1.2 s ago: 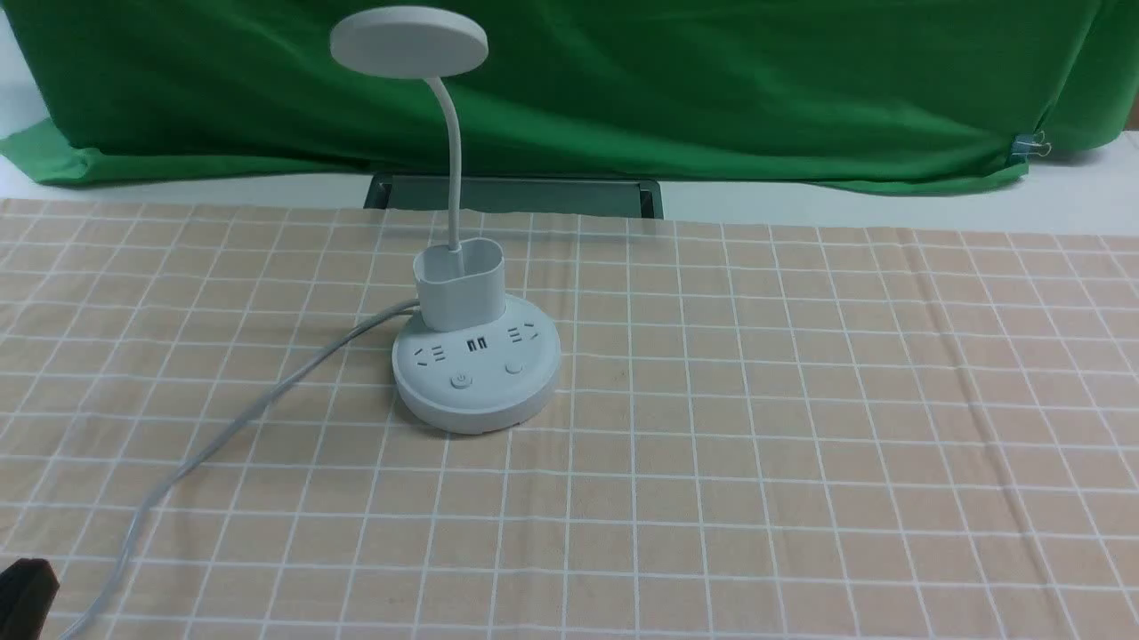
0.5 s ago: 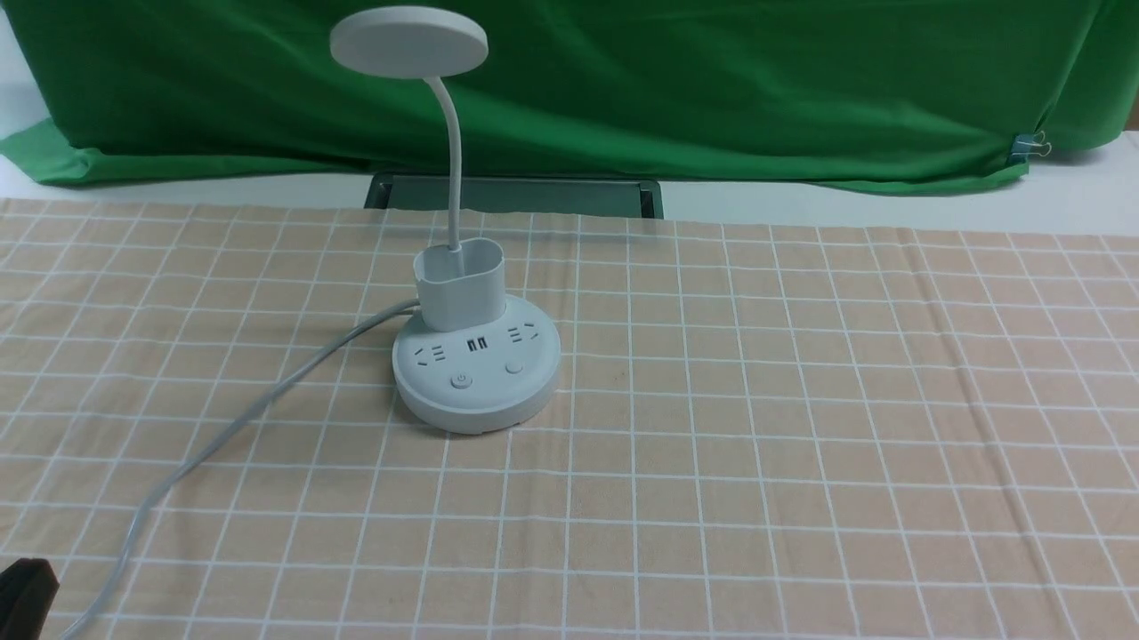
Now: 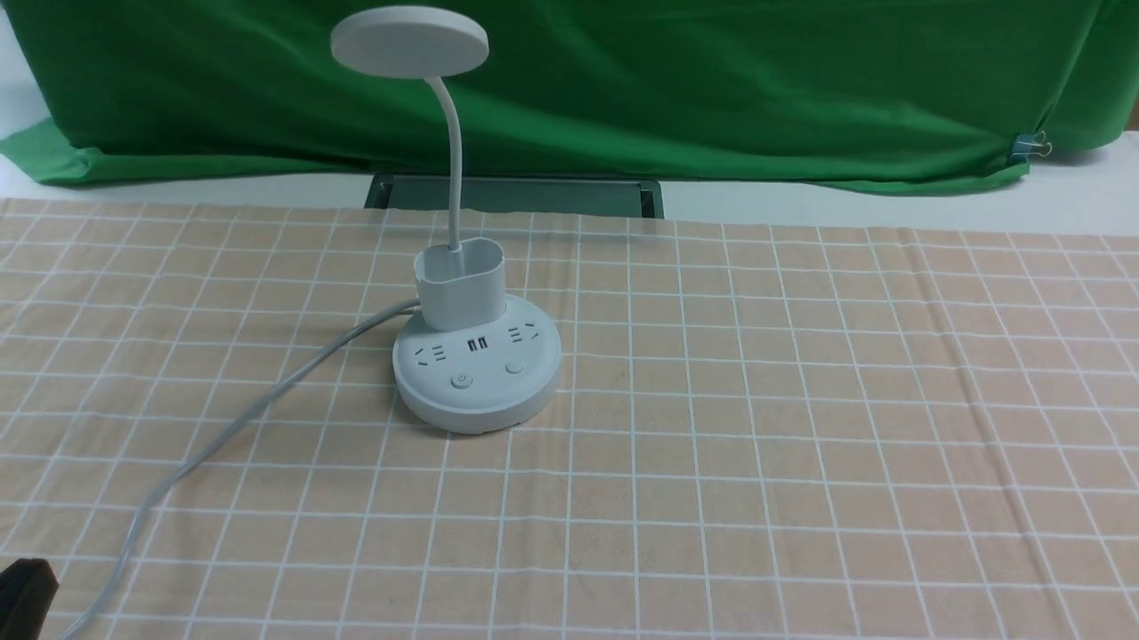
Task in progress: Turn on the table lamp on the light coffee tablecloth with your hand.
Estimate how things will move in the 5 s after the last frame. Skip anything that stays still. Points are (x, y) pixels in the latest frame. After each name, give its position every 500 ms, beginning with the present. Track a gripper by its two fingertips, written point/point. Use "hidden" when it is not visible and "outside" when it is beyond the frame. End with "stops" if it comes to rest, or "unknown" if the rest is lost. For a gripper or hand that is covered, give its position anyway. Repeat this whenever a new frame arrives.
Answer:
robot's left gripper: (31, 574)/(32, 574) outside outside (338, 466)/(339, 466) (576, 499)/(576, 499) (565, 367)/(565, 367) (549, 379)/(550, 379) (544, 362)/(545, 362) (549, 368)/(549, 368) (547, 389)/(548, 389) (566, 367)/(567, 367)

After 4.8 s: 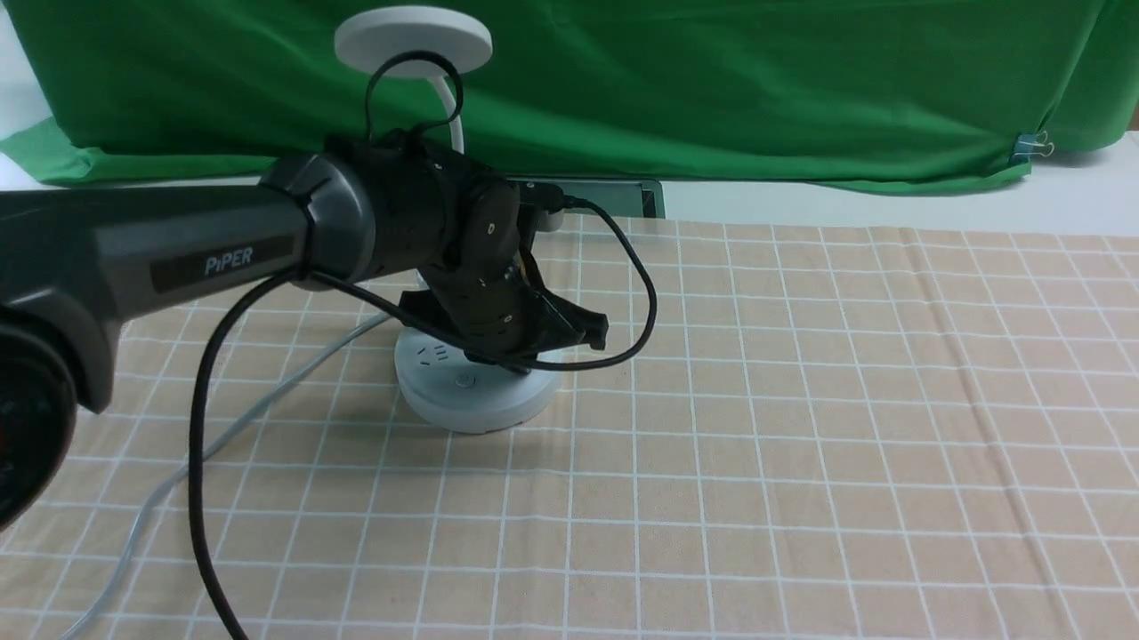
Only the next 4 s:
robot's left gripper: (554, 382)/(554, 382) (557, 427)/(557, 428) (440, 457)/(441, 457) (181, 436)/(182, 436) (219, 542)/(220, 542) outside (35, 573)/(36, 573) stops

